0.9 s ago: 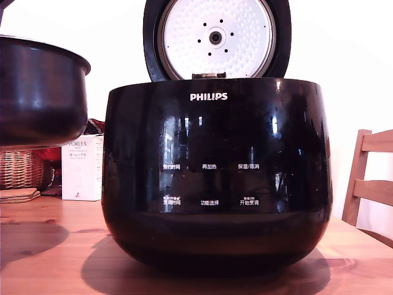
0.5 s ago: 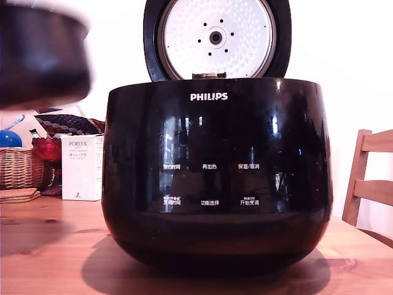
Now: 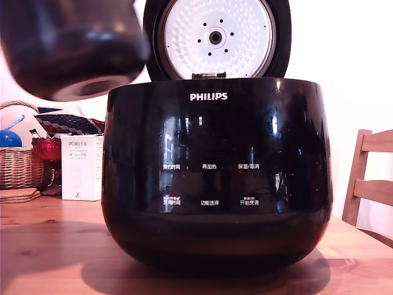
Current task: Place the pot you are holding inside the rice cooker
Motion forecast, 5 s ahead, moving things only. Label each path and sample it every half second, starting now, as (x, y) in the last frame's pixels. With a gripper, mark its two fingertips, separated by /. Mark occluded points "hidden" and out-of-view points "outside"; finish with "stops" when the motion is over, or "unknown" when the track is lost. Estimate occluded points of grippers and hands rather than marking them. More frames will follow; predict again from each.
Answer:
dark metal inner pot: (69, 41) (119, 26) (180, 12) (203, 34) (206, 50) (209, 76) (211, 93) (212, 100) (213, 106) (213, 117) (213, 119)
black robot gripper: outside outside outside outside (172, 18)/(178, 17) (174, 62)/(180, 60) (176, 79)/(182, 77) (176, 87)/(184, 85) (177, 93)/(185, 91) (178, 89)/(188, 87) (179, 78)/(189, 76)

